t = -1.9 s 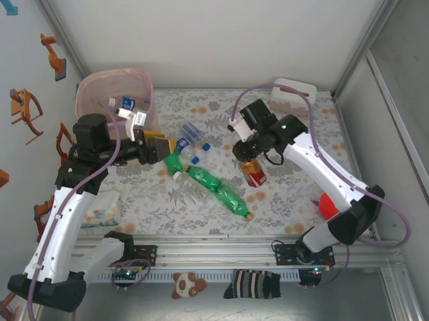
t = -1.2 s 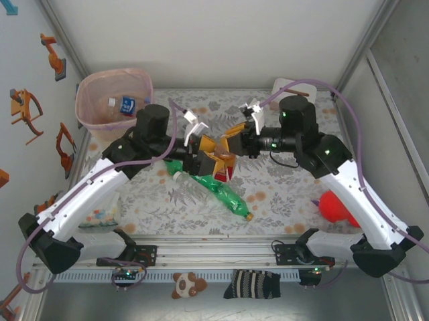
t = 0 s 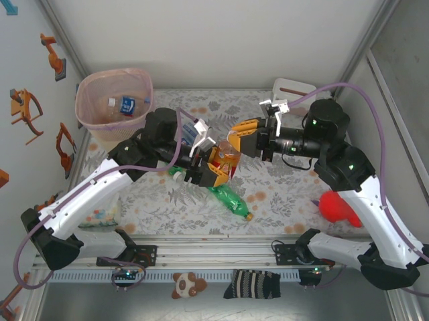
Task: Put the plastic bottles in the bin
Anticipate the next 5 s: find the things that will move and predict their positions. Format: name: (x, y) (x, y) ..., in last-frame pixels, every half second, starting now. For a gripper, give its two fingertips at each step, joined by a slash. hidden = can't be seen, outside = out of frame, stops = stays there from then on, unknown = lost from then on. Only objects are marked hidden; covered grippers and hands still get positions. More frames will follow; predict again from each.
amber tea bottle with red label: (227, 157) (217, 141) (177, 109) (128, 84) (109, 94) (112, 110) (112, 115) (111, 118) stops
robot's left gripper: (229, 166)/(226, 180) (224, 158)/(224, 172) (179, 116)/(188, 124) (125, 95)/(138, 94) (108, 107)/(121, 103) (106, 124)/(119, 121) (103, 123)/(121, 118) (103, 112)/(121, 107) (109, 105)/(126, 98) (123, 117)/(138, 111) (133, 129)/(145, 124)
robot's right gripper: (230, 137)/(233, 132) (236, 137)/(245, 125) (246, 135)/(258, 123) (246, 134)/(257, 123) (246, 136)/(258, 124) (246, 137)/(258, 125) (246, 137)/(258, 126) (243, 138)/(255, 127) (232, 144)/(243, 137) (217, 150)/(227, 145) (202, 146)/(211, 142)

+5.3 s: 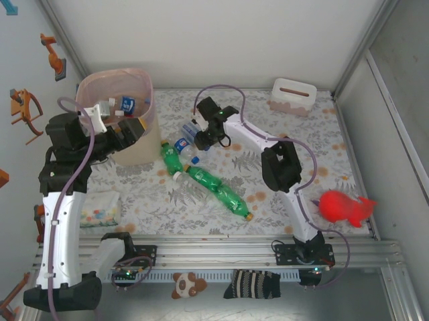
clear water bottle with blue cap and pale blue label: (194, 135) (194, 136) (197, 135) (206, 134) (215, 138) (220, 157) (226, 176) (230, 189) (232, 186) stops
robot's left gripper: (132, 129)/(145, 124) (134, 129)/(145, 124) (135, 129)/(146, 124) (139, 128)/(150, 124) (160, 128)/(170, 129) (192, 146)/(200, 154) (215, 169)/(222, 180) (222, 183)/(228, 195) (225, 188)/(229, 199) stops
robot's right gripper: (200, 145)/(209, 140) (201, 150)/(209, 145) (205, 152)/(210, 149) (221, 145)/(226, 140) (237, 151)/(240, 143) (247, 169)/(246, 160) (250, 173)/(247, 165) (253, 173)/(249, 165) (253, 173)/(249, 165) (253, 173)/(249, 165) (260, 181)/(254, 159)

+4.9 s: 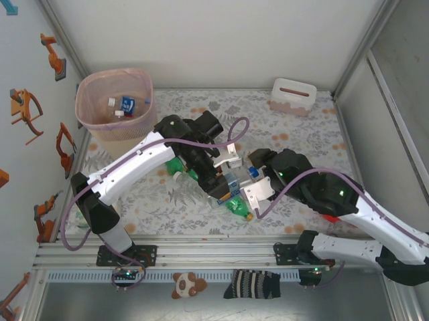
clear water bottle with blue cap and pale blue label: (233, 186) (232, 182) (213, 146) (152, 111) (103, 85) (102, 100) (102, 116) stops
robot's left gripper: (225, 189)/(227, 198) (223, 185)/(226, 193) (206, 154)/(212, 161) (145, 105)/(156, 108) (96, 95)/(109, 94) (92, 111)/(105, 111) (92, 116)/(111, 116) (96, 110)/(115, 109) (112, 107)/(129, 105) (135, 128)/(149, 125) (139, 132)/(152, 129)
robot's right gripper: (258, 179)/(251, 159) (259, 187)/(264, 163) (252, 175)/(272, 164) (246, 171)/(266, 161) (238, 171)/(257, 160) (233, 173)/(251, 161) (232, 173)/(251, 161) (232, 170)/(251, 158) (231, 174)/(248, 166) (235, 201)/(249, 194) (243, 219)/(254, 214)

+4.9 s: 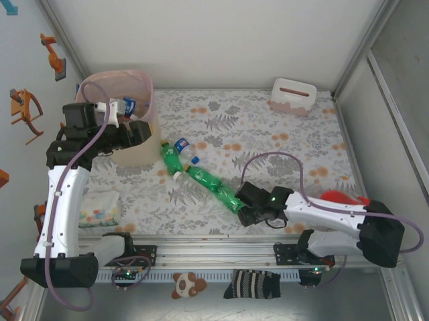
plain green bottle with yellow cap: (233, 201) (232, 200) (232, 199) (234, 199) (233, 175) (230, 156) (227, 140) (227, 137) (230, 135) (231, 134) (219, 127)
robot's left gripper: (139, 132)/(151, 129) (140, 130)/(152, 128) (142, 130)/(153, 128) (145, 129)/(156, 127) (160, 121)/(170, 121) (191, 118)/(198, 127) (214, 122)/(218, 141) (234, 131)/(239, 147) (235, 130)/(239, 146) (235, 130)/(239, 145) (228, 128)/(234, 140)
robot's right gripper: (244, 218)/(255, 213) (239, 221)/(248, 217) (240, 222)/(247, 218) (241, 221)/(248, 218) (236, 199)/(243, 196) (226, 179)/(233, 175) (223, 164)/(229, 159) (222, 161)/(228, 156) (224, 159)/(231, 154) (225, 159)/(231, 153) (222, 162)/(237, 150)

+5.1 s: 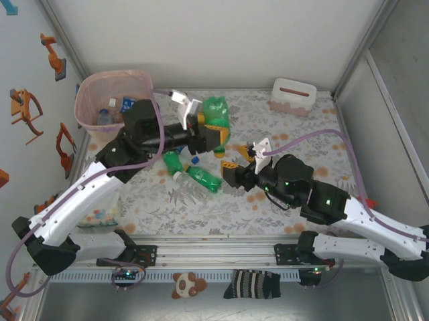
plain green bottle with yellow cap: (217, 125) (162, 91) (121, 74) (124, 86) (127, 94) stops
robot's left gripper: (219, 121)/(226, 132) (161, 89)/(173, 90) (120, 78)/(128, 68) (116, 95)/(117, 80) (124, 104)/(123, 85) (114, 96)/(112, 73) (115, 81)/(116, 66) (128, 80)/(129, 72) (127, 79)/(127, 70) (126, 77)/(130, 67) (128, 112)/(136, 104)
robot's right gripper: (223, 162)/(238, 150) (226, 161)/(242, 150) (232, 160)/(248, 149) (236, 158)/(253, 147) (241, 157)/(258, 147) (241, 158)/(258, 147) (239, 158)/(256, 147) (237, 158)/(255, 147) (239, 157)/(256, 146) (228, 155)/(246, 143) (203, 164)/(217, 153)

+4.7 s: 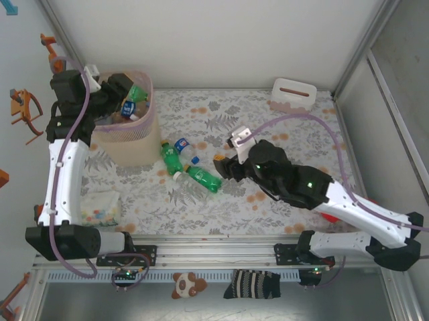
clear square bottle with white cap: (192, 187) (192, 187) (192, 187) (192, 187) (191, 185) (190, 174) (203, 150) (217, 126) (218, 125) stops
robot's left gripper: (127, 90)/(133, 81) (128, 120)/(135, 112) (125, 125)/(133, 117) (125, 126)/(134, 118) (126, 126)/(134, 118) (129, 121)/(136, 114) (148, 110)/(156, 106) (187, 108)/(200, 113) (214, 114)/(231, 119) (218, 119)/(234, 126) (219, 122)/(231, 129)
robot's right gripper: (217, 156)/(235, 144) (196, 173)/(207, 164) (190, 191)/(200, 182) (194, 195)/(203, 186) (197, 199)/(204, 192) (191, 185)/(198, 179) (199, 162)/(207, 157) (213, 143)/(222, 138) (217, 140)/(227, 135) stops

